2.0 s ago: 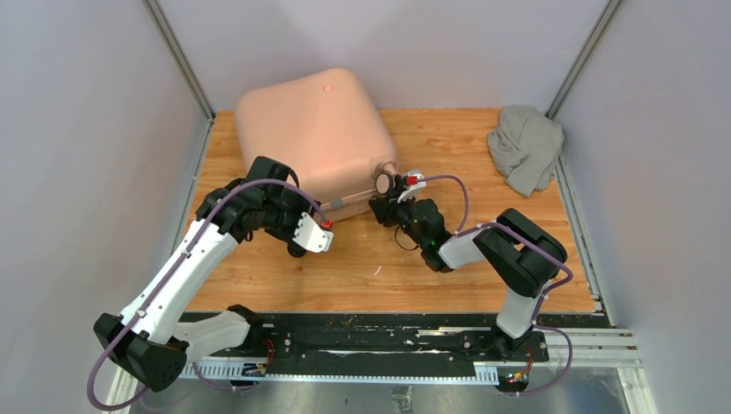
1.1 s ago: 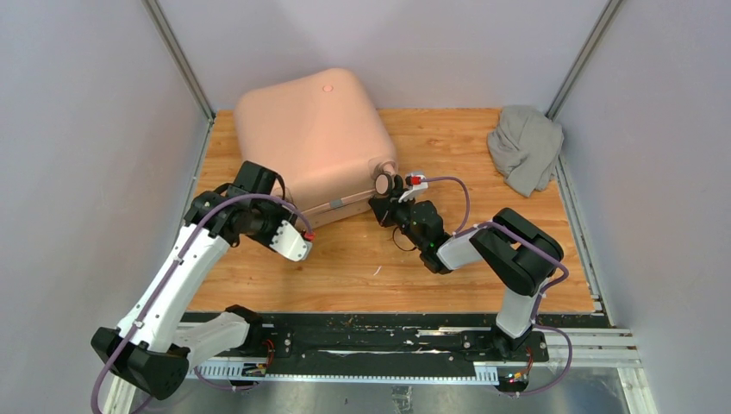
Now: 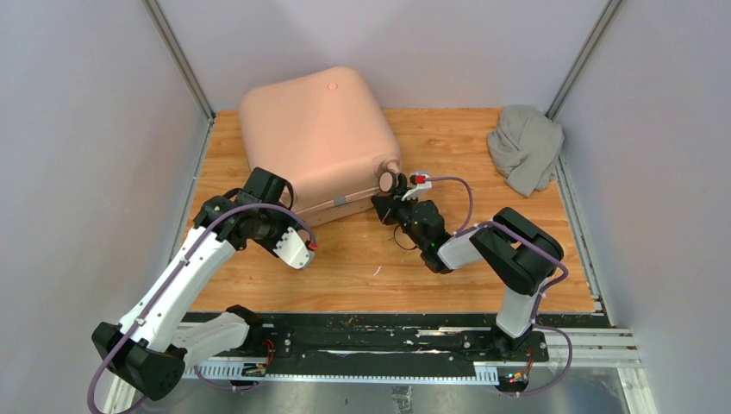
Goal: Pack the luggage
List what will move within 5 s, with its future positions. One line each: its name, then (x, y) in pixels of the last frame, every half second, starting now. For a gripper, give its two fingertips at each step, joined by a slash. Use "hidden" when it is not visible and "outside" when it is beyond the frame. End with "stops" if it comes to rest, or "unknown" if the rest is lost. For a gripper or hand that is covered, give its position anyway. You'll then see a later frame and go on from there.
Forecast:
robot's left gripper: (281, 210)/(269, 226) (293, 209)/(284, 226) (313, 208)/(304, 226) (310, 199)/(310, 199) (309, 194)/(308, 197) (325, 199)/(304, 228) (325, 212)/(309, 230) stops
robot's right gripper: (372, 197)/(372, 197) (373, 199)/(374, 199) (379, 199)/(381, 198) (388, 193)/(400, 189) (383, 190)/(390, 186) (382, 189)/(390, 187) (384, 191)/(390, 189) (387, 189)/(387, 189) (377, 198)/(377, 198) (351, 218)/(351, 218) (337, 227)/(337, 226)

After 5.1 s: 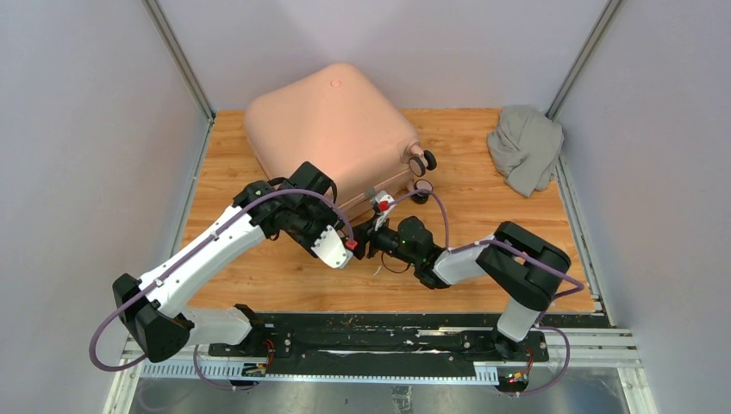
robot's left gripper: (322, 212)/(309, 228) (324, 202)/(305, 220) (346, 204)/(340, 211) (365, 199)/(360, 206) (374, 189)/(352, 218) (388, 192)/(366, 221) (382, 204)/(371, 219) stops
robot's right gripper: (340, 237)/(349, 228) (374, 217)/(386, 212) (385, 223)/(397, 217) (375, 217)/(385, 209) (375, 213)/(384, 205) (380, 211)/(391, 202) (377, 209)/(382, 204) (376, 209)/(380, 204) (375, 210)/(375, 210) (379, 222)/(391, 214) (374, 209)/(383, 200)

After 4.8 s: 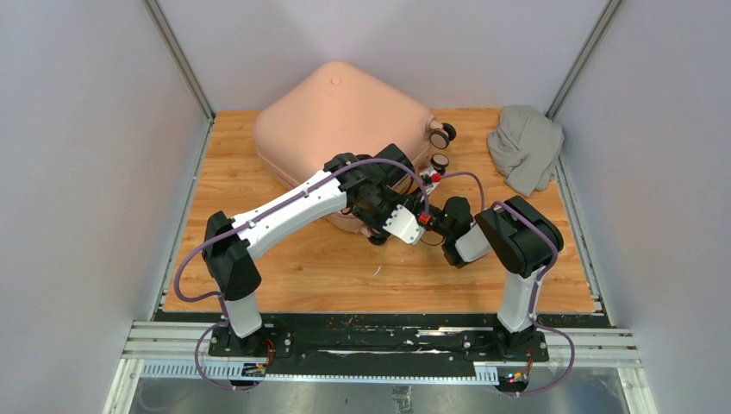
robot's left gripper: (382, 203)/(373, 217) (382, 203)/(373, 217) (382, 203)/(372, 217) (382, 202)/(373, 216) (392, 196)/(385, 211) (419, 186)/(416, 202) (420, 186)/(417, 202) (376, 153)/(383, 191) (241, 139)/(274, 156) (256, 209)/(285, 218) (268, 196)/(296, 205)
robot's right gripper: (375, 210)/(384, 202) (375, 210)/(379, 206) (375, 209)/(375, 209) (367, 218)/(367, 218) (366, 221)/(366, 221) (377, 219)/(377, 219) (369, 218)/(371, 217) (392, 223)/(412, 216) (463, 194)/(495, 201) (499, 216)/(530, 231) (508, 204)/(539, 219)

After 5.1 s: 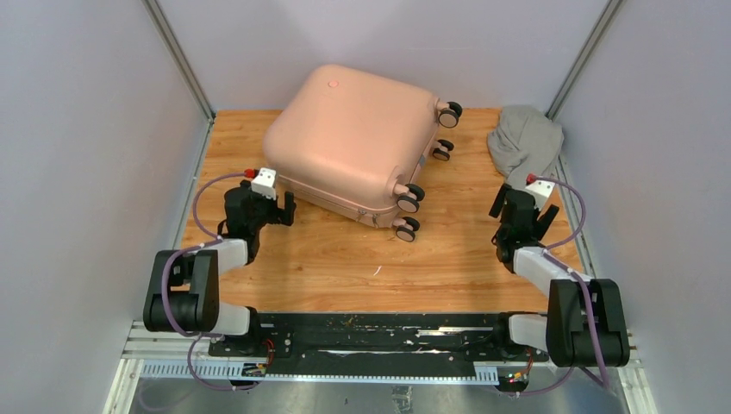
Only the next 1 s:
robot's right gripper: (509, 203)/(540, 218) (490, 215)/(522, 222) (488, 210)/(521, 214)

